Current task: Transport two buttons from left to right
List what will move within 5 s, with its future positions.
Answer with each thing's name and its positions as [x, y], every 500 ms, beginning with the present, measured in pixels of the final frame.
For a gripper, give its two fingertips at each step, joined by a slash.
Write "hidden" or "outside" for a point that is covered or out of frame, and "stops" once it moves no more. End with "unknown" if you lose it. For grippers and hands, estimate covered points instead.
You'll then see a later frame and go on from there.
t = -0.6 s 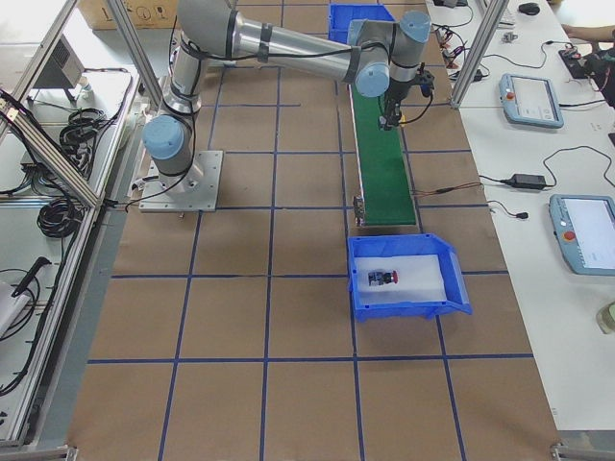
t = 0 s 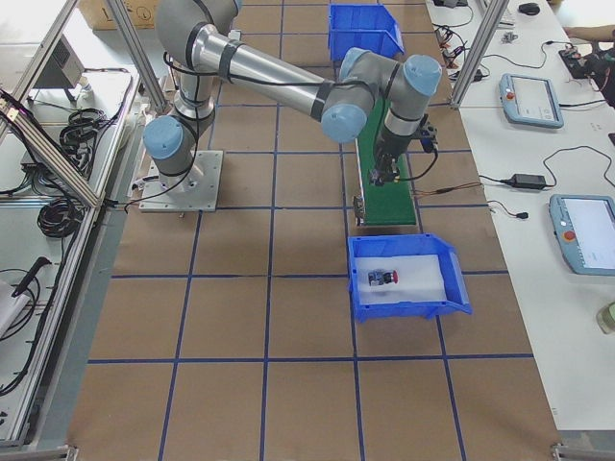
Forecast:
yellow-capped push button: [383, 177] [390, 219] [400, 253] [419, 265] [423, 269] stops
robot's right gripper: [376, 175]/[379, 185] [369, 223]/[372, 235] [396, 252]/[399, 265] [413, 259]/[417, 272] [423, 264]/[428, 276] [422, 267]/[426, 280] [420, 269]/[424, 281] [419, 263]/[426, 285] [418, 256]/[426, 282] [419, 219]/[429, 244] [420, 136]/[434, 157]

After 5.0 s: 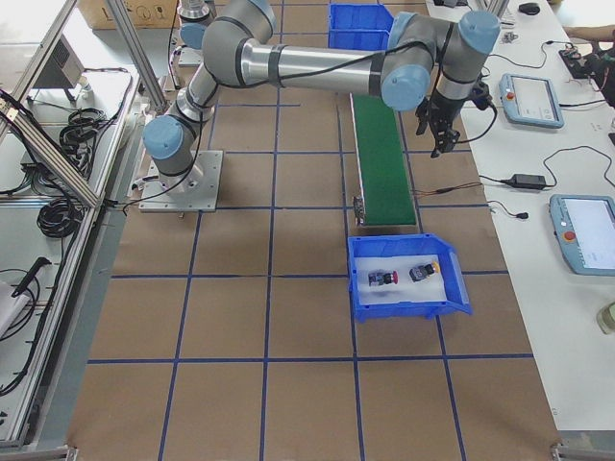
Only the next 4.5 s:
robot's right gripper: [420, 136]/[434, 157] [395, 77]/[405, 96] [352, 62]/[360, 82] [318, 56]/[324, 76] [313, 63]/[319, 83] [316, 62]/[323, 81] [328, 62]/[335, 81] stops

